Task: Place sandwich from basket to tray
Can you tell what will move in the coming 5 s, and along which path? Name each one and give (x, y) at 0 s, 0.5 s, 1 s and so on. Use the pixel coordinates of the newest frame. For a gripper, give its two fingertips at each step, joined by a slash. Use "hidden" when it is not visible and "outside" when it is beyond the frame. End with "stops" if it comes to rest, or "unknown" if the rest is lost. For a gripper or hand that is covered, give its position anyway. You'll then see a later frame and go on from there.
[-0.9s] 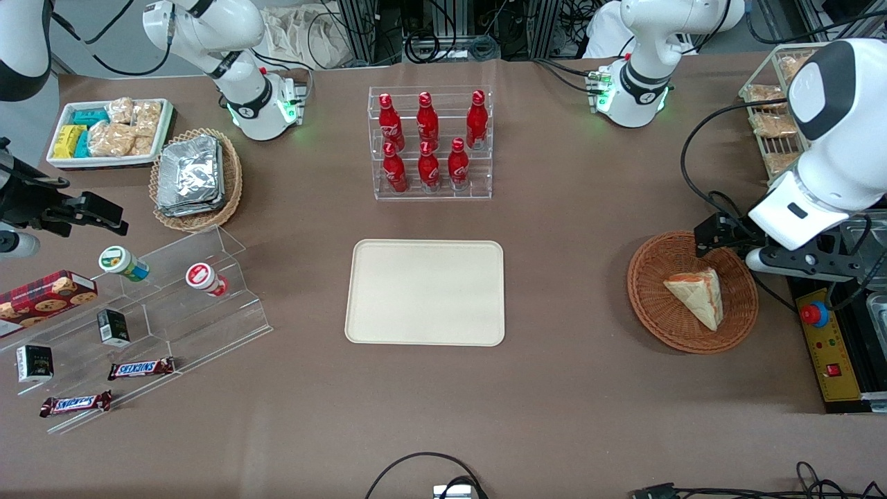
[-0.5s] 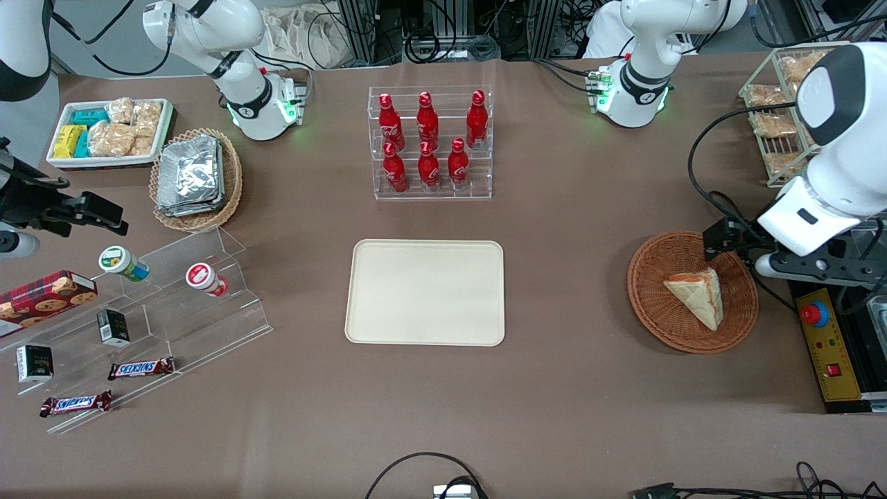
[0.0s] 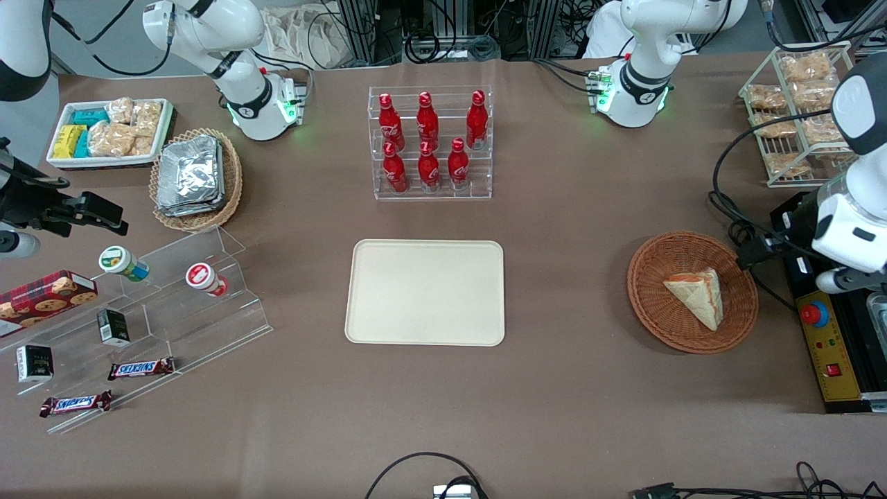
triangular sandwich: (699, 295) (699, 295) (699, 295) (699, 295) (699, 295) (699, 295) (703, 296) (710, 278) (630, 280) (528, 295) (487, 305)
gripper: (740, 265)/(790, 253) (725, 289)/(759, 263) (712, 292)/(735, 262) (698, 293)/(717, 262) (687, 293)/(706, 263) (689, 299)/(708, 275) (697, 296)/(706, 286) (708, 270)/(716, 265) (646, 269)/(657, 267) (528, 288)/(537, 288) (479, 292)/(487, 292)

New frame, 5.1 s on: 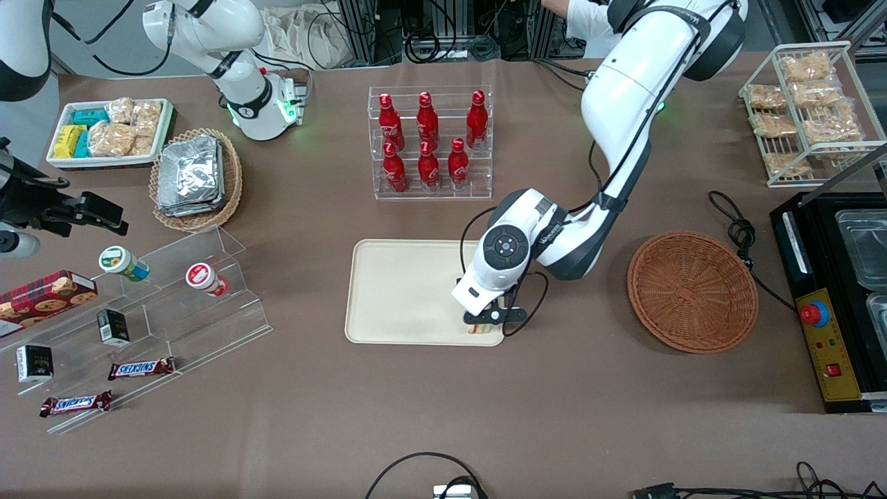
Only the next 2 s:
gripper: (480, 293)/(488, 293) (476, 293)/(495, 292) (491, 278)/(533, 273) (562, 251)/(605, 246) (652, 228)/(700, 223)

